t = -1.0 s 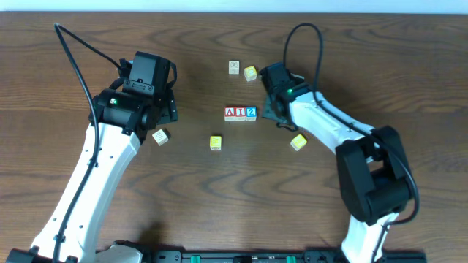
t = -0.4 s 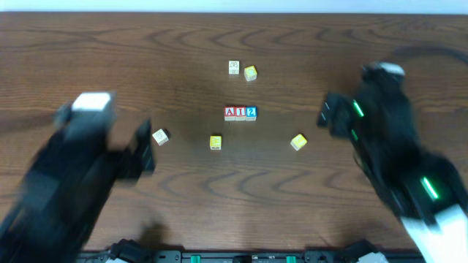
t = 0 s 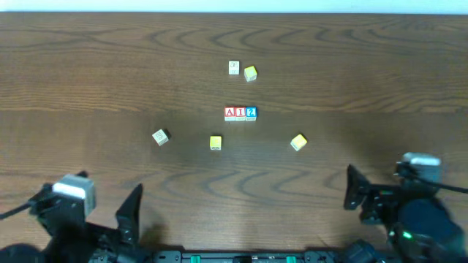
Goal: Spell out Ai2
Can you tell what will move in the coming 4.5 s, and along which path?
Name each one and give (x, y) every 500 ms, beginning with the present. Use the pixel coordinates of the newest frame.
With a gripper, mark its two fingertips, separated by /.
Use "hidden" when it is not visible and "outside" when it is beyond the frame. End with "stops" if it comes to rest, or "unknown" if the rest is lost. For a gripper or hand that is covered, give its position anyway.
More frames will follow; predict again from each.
left gripper: (141, 183)/(83, 172) (159, 150)/(95, 152) (167, 129)/(124, 130) (169, 145)/(129, 144) (171, 162)/(134, 158) (167, 161)/(129, 159) (160, 149)/(118, 150) (152, 145)/(110, 150) (144, 145)/(101, 152) (135, 144)/(93, 154)
right gripper: (350, 164)/(409, 161) (318, 150)/(370, 150) (301, 148)/(344, 138) (305, 152)/(346, 147) (308, 157)/(347, 156) (322, 153)/(361, 158) (343, 144)/(383, 155) (354, 142)/(394, 156) (363, 142)/(401, 159) (371, 142)/(409, 162)

